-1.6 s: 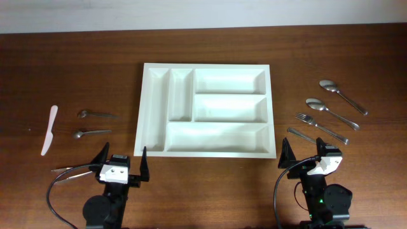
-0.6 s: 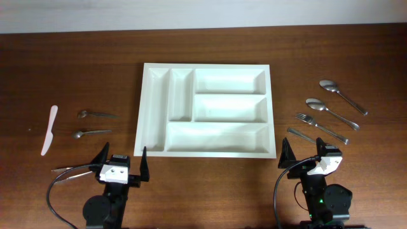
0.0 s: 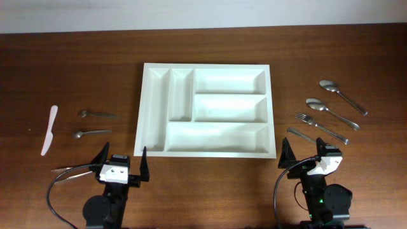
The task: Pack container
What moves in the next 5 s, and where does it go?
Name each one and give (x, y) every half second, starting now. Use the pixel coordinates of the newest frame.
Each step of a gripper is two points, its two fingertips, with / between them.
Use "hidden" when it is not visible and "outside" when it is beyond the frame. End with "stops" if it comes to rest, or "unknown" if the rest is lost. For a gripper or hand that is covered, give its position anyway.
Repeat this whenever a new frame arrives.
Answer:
metal fork: (313, 141) (313, 141) (313, 141) (313, 141) (313, 141) (313, 141) (313, 141) (313, 141) (312, 144) (313, 143) (317, 131)
robot's right gripper: (285, 140)/(316, 139) (310, 144)/(345, 154) (312, 115)/(351, 125) (328, 130)/(338, 159) (324, 119)/(322, 148) (316, 139)/(311, 165) (319, 134)/(314, 161) (317, 135)/(312, 162) (316, 136)/(311, 162) (315, 148)/(314, 151) (315, 149)/(315, 149)

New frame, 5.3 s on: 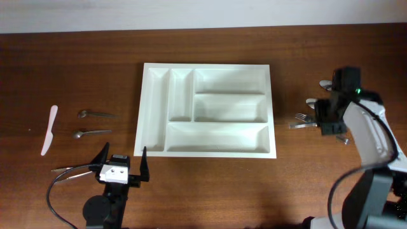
metal fork: (319, 124) (268, 102) (238, 102) (230, 108) (227, 110) stops
metal fork: (321, 128) hidden hidden (321, 128) (321, 128) (321, 128) (321, 128) (321, 128) (320, 130) (310, 122) (269, 103)
robot's right gripper: (321, 126)/(321, 126) (280, 85)/(280, 85) (240, 102)/(240, 103) (240, 96)/(244, 113) (317, 100)/(314, 128) (326, 109)/(322, 134) (327, 117)/(321, 141) (324, 121)/(318, 145) (322, 132)/(322, 133) (319, 123)/(319, 123) (265, 99)/(265, 100)

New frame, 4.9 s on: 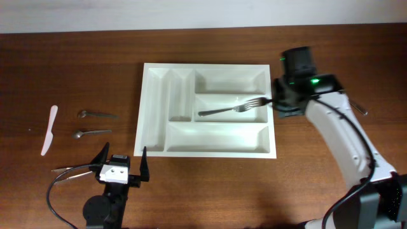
metal fork: (276, 101) (242, 111) (234, 111) (226, 111) stops
large metal spoon: hidden (331, 113) (331, 113) (331, 113) (331, 113) (330, 115) (312, 109) (268, 94) (231, 82) (228, 87) (228, 87)
robot's right gripper: (279, 99)/(279, 100) (243, 109)/(243, 110) (246, 93)/(252, 121) (346, 89)/(345, 118) (339, 102)/(334, 128) (334, 107)/(328, 127) (332, 112)/(332, 112) (282, 66)/(283, 66) (227, 69)/(228, 75) (317, 54)/(317, 82) (338, 80)/(332, 104)

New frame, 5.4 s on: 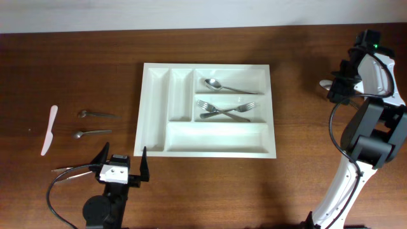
large metal spoon: (342, 96) (342, 96) (341, 96) (323, 87) (279, 62) (251, 73) (223, 83) stops
robot's left gripper: (109, 144)/(143, 147) (109, 144)/(143, 147) (109, 144)/(143, 147) (109, 144)/(143, 147) (109, 144)/(143, 147) (109, 144)/(143, 148) (109, 144)/(143, 147) (105, 139)/(141, 143) (99, 160)/(133, 155) (87, 171)/(110, 147) (86, 199)/(89, 168)
robot's right gripper: (342, 77)/(332, 101) (350, 83)/(339, 106) (342, 94)/(337, 104) (340, 92)/(340, 92) (285, 63)/(285, 63) (231, 69)/(232, 77) (285, 57)/(290, 84) (369, 96)/(383, 121) (366, 96)/(385, 119) stops

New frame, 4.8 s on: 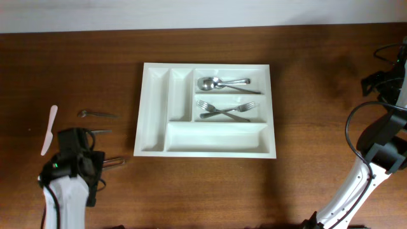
metal tongs: (89, 169) (89, 169) (89, 169) (89, 169) (89, 169) (89, 169) (91, 165) (82, 148) (124, 141) (187, 144) (207, 142)
robot's left gripper: (87, 198)/(95, 165) (86, 183)/(86, 152) (94, 183)/(87, 155) (91, 192)/(79, 165) (89, 185)/(80, 159) (92, 187)/(83, 161) (94, 175)/(91, 165) (93, 164)/(92, 162) (108, 130)/(108, 127) (187, 140)/(187, 137) (208, 132)/(208, 129)

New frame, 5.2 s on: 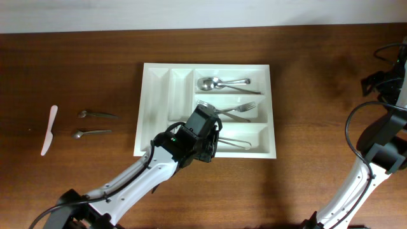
metal tongs: (215, 141) (211, 140) (206, 142) stops
robot's left gripper: (214, 139)/(215, 136) (214, 145)/(216, 132) (206, 129)/(212, 109) (118, 112)/(127, 80) (96, 136)/(94, 107) (94, 149)/(93, 122) (88, 151)/(85, 124) (90, 151)/(86, 124) (89, 155)/(84, 129) (92, 156)/(87, 131) (91, 143)/(89, 136)

